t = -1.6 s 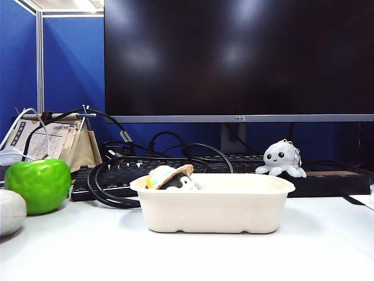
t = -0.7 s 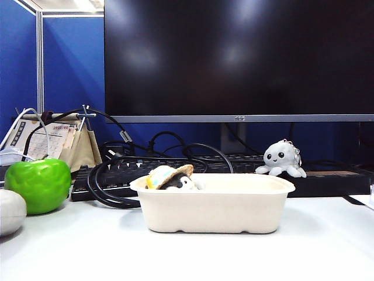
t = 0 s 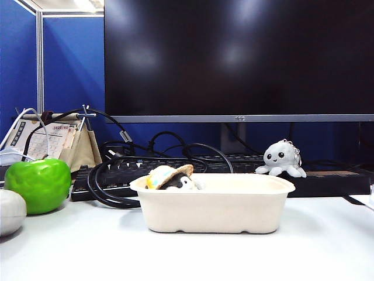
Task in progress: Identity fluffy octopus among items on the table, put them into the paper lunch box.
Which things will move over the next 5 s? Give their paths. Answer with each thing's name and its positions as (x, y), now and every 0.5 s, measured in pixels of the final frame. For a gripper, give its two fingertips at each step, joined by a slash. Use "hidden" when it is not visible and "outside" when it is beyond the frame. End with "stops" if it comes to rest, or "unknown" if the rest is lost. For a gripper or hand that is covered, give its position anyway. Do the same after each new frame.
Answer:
robot's left gripper: outside outside outside outside (20, 34)/(25, 27) (48, 7)/outside outside stops
robot's right gripper: outside outside outside (361, 7)/(362, 7) (354, 17)/(354, 18) (307, 51)/(308, 52) (279, 48)/(280, 49) (282, 57)/(299, 70) (263, 116)/(300, 135) (263, 123)/(300, 135) (262, 142)/(300, 153)

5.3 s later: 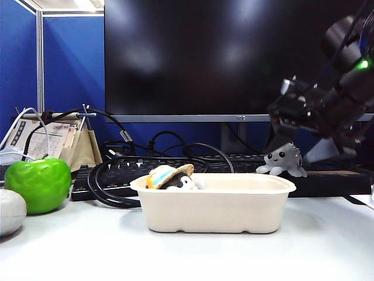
grey fluffy octopus plush: (282, 160) (282, 160) (281, 159) (270, 139) (267, 88) (268, 93) (251, 116) (243, 138) (236, 157) (235, 172) (238, 186)
robot's right gripper: (263, 155)/(301, 166) (265, 159)/(299, 168) (271, 162)/(293, 169) (263, 152)/(284, 159) (259, 81)/(278, 92) (271, 85)/(294, 104) (236, 106)/(262, 117) (232, 138)/(260, 147) (222, 156)/(250, 164) (221, 169)/(249, 176) (213, 167)/(255, 178)

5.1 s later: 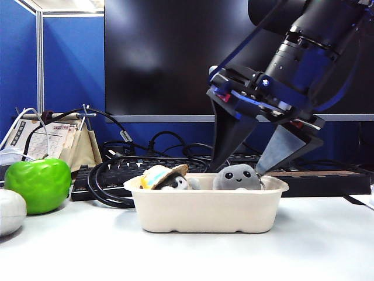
robot's right gripper: (212, 167)/(255, 177) (202, 55)/(240, 73) outside outside outside outside outside stops

